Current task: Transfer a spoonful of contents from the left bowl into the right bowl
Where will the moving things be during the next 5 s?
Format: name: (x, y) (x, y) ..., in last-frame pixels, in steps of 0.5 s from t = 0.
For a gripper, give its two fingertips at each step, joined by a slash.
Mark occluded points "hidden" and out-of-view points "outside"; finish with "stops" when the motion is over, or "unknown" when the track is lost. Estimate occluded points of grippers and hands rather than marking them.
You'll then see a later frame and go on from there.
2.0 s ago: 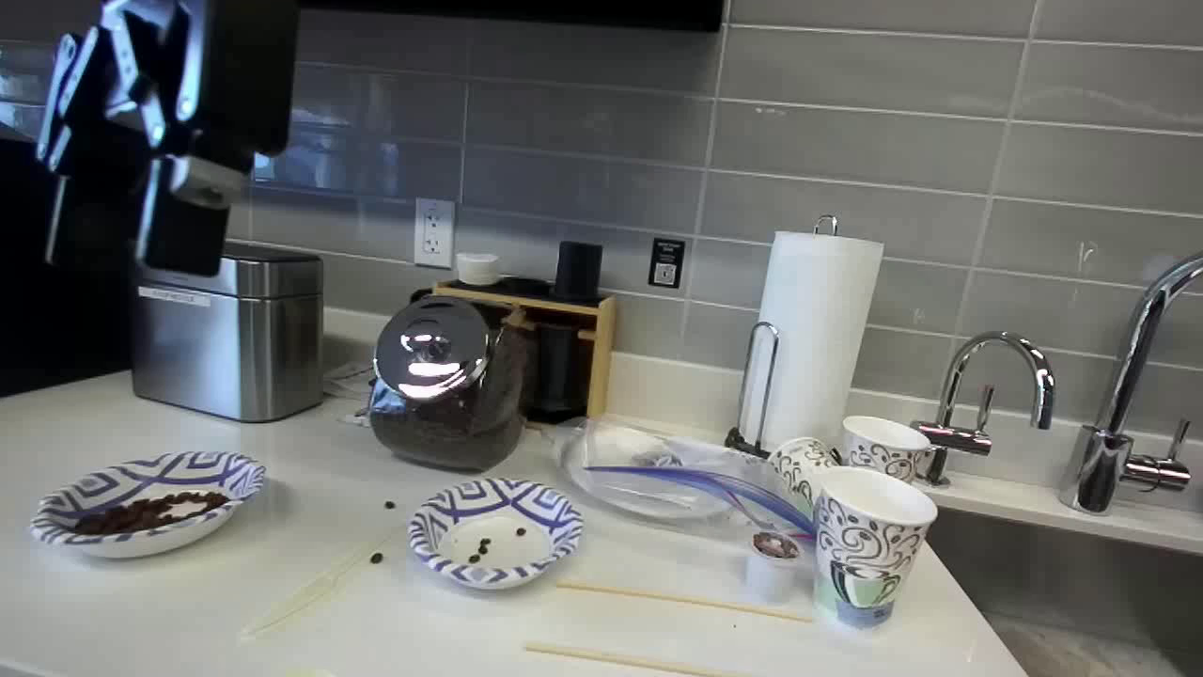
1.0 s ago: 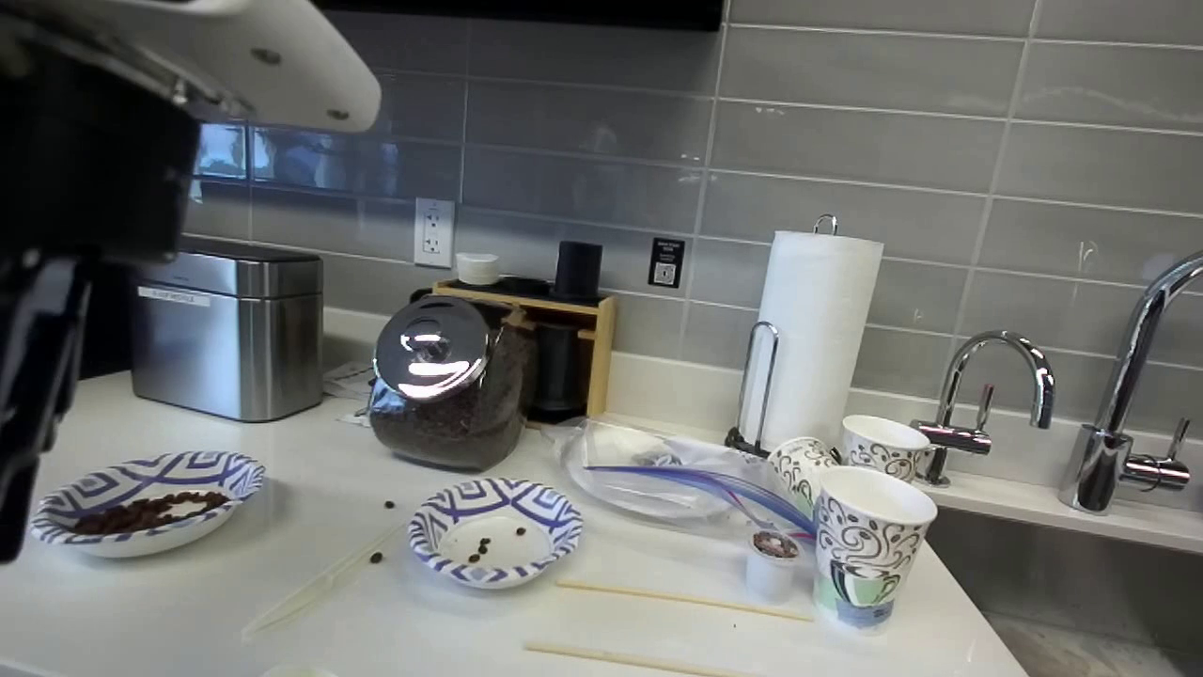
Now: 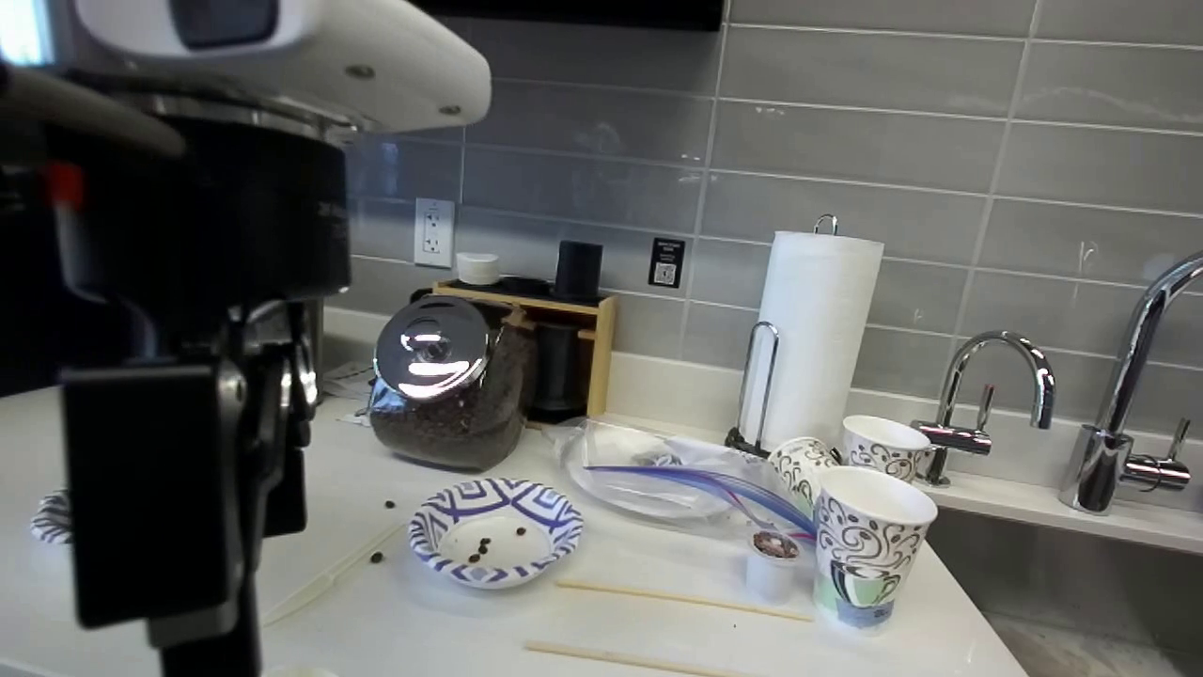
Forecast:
cream plastic spoon: (361, 675) hidden (361, 675) (361, 675) (361, 675) (361, 675) (356, 674) (320, 638) (271, 522) (241, 440) (219, 398)
gripper: outside/(277, 541) outside/(340, 590) outside/(357, 640) outside/(363, 649) outside/(382, 624) outside/(389, 654) outside (341, 671)/(346, 654) (292, 543)/(300, 531) (244, 412)/(253, 405) (218, 389)/(227, 382)

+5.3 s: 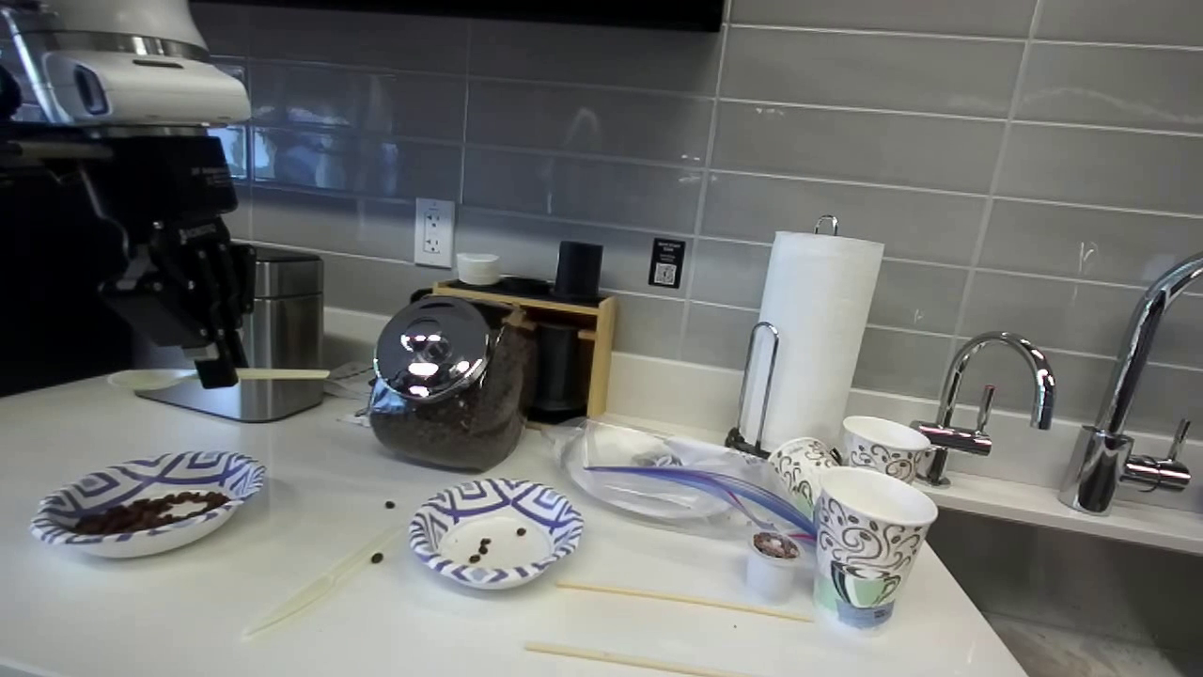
cream plastic spoon: (207, 376) (207, 386) (189, 410) (184, 435) (194, 457) (200, 463) (205, 472) (205, 477) (202, 479) (200, 481) (190, 481)
gripper: (225, 386)/(234, 379) (235, 391)/(243, 385) (196, 414)/(205, 407) (201, 429)/(210, 422) (222, 447)/(229, 439) (234, 450)/(241, 443) (231, 461)/(237, 455) (236, 465)/(242, 460) (228, 470)/(234, 464) stops

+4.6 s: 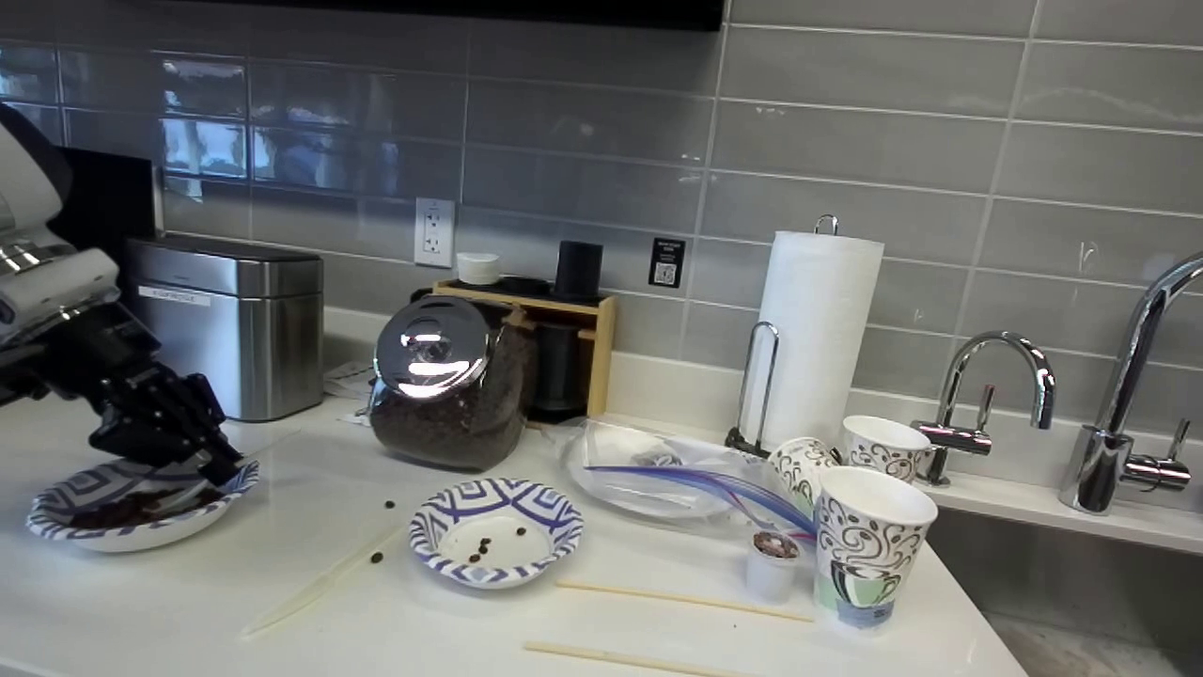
cream plastic spoon: (199, 481) (188, 481) (177, 481) (156, 487) (142, 491) (139, 496) (142, 502) (146, 500) (148, 490) (197, 477) (274, 474)
blue patterned paper bowl full of beans: (143, 500) (135, 500) (128, 500) (115, 501) (110, 499) (111, 503) (118, 509) stops
spoonful of coffee beans: (124, 512) (117, 511) (109, 510) (91, 507) (81, 505) (77, 505) (80, 507) (83, 506) (84, 489) (132, 475) (207, 472)
gripper: (233, 475)/(238, 468) (229, 475)/(235, 468) (218, 472)/(223, 466) (191, 482)/(196, 476) (173, 489)/(179, 483) (168, 493)/(175, 486) (167, 504)/(176, 497) (166, 507)/(176, 499) (163, 499)/(174, 491) (210, 488)/(221, 481) (286, 487)/(296, 479)

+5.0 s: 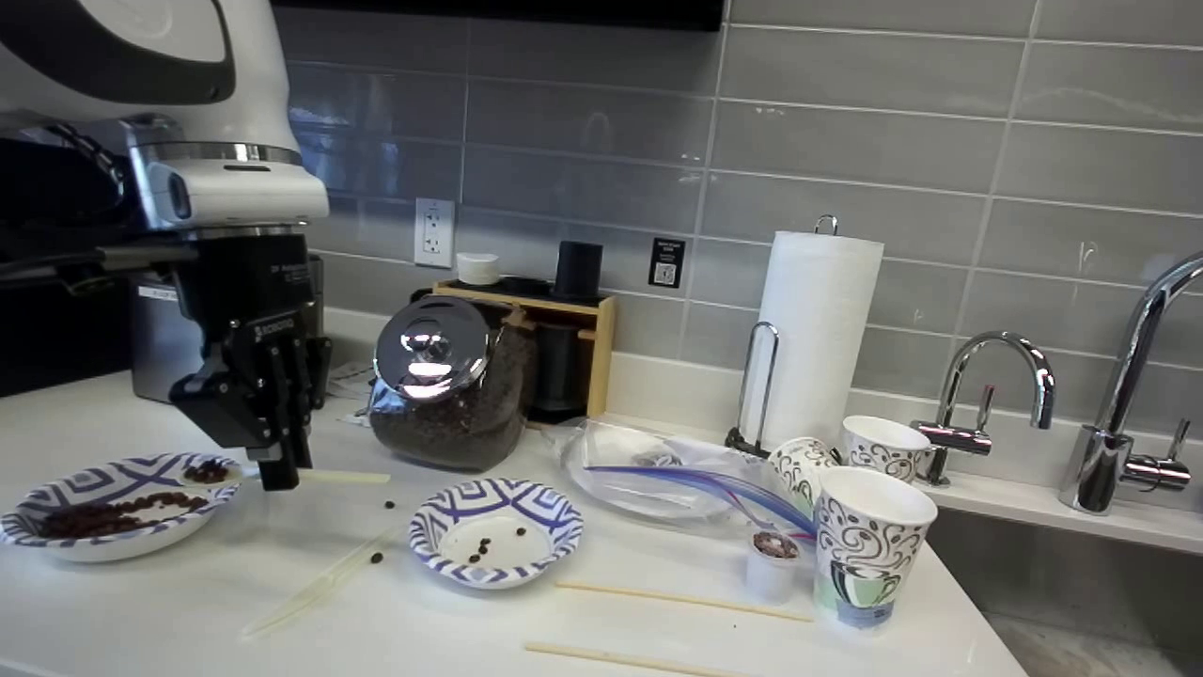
cream plastic spoon: (274, 474) (285, 481) (377, 479) (474, 476) (558, 463) (569, 427) (565, 415) (564, 396) (557, 354) (555, 341) (553, 333)
spoonful of coffee beans: (207, 472) (217, 479) (310, 481) (409, 482) (495, 473) (518, 453) (517, 453) (517, 445) (486, 534) (485, 546) (489, 545)
gripper: (286, 487)/(296, 479) (292, 493)/(303, 484) (378, 505)/(387, 495) (487, 497)/(494, 487) (570, 476)/(575, 467) (586, 436)/(590, 428) (582, 425)/(586, 417) (577, 400)/(581, 392) (565, 356)/(570, 348) (551, 286)/(556, 279) (555, 334)/(561, 326)

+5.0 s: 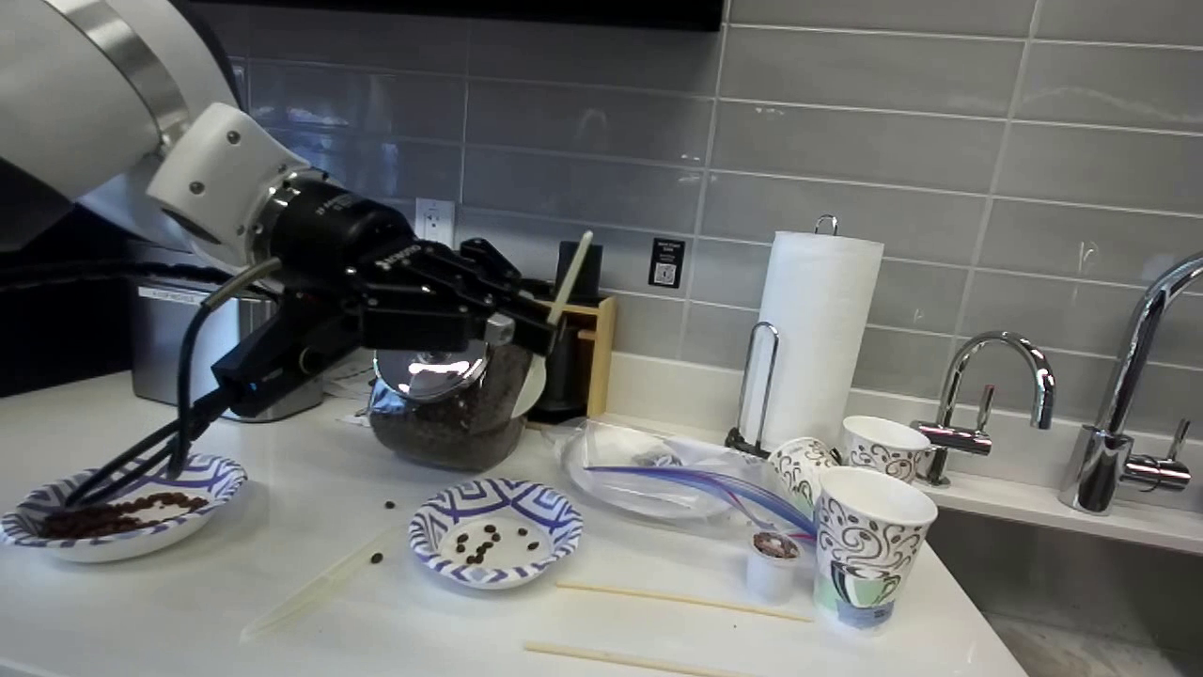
cream plastic spoon: (553, 333) (576, 401) (558, 471) (472, 528) (403, 545) (379, 564) (383, 602) (384, 628) (377, 653) (369, 674) (368, 675)
gripper: (555, 334)/(561, 326) (587, 422)/(595, 411) (581, 482)/(590, 470) (473, 547)/(486, 535) (408, 562)/(422, 550) (380, 585)/(394, 573) (388, 619)/(401, 605) (389, 645)/(401, 630) (386, 670)/(397, 655) outside/(390, 675) outside/(409, 650)

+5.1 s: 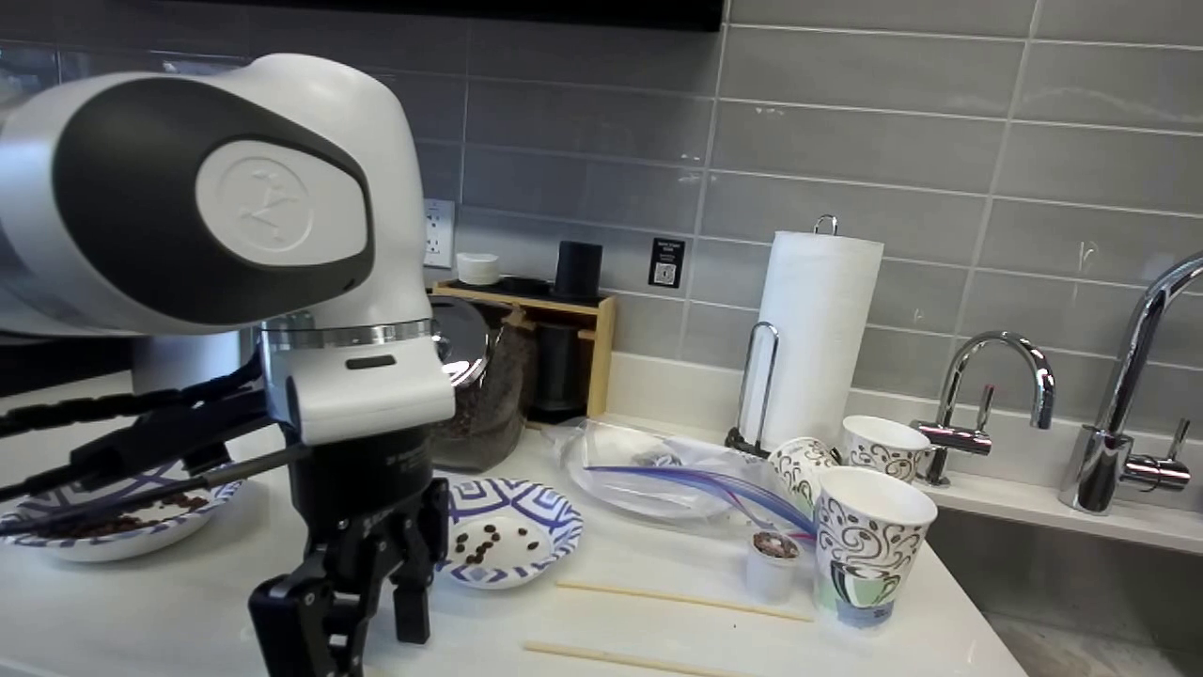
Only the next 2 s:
gripper: outside/(411, 643) outside/(428, 609) outside/(406, 615) outside/(394, 586) (391, 619)/(379, 537)

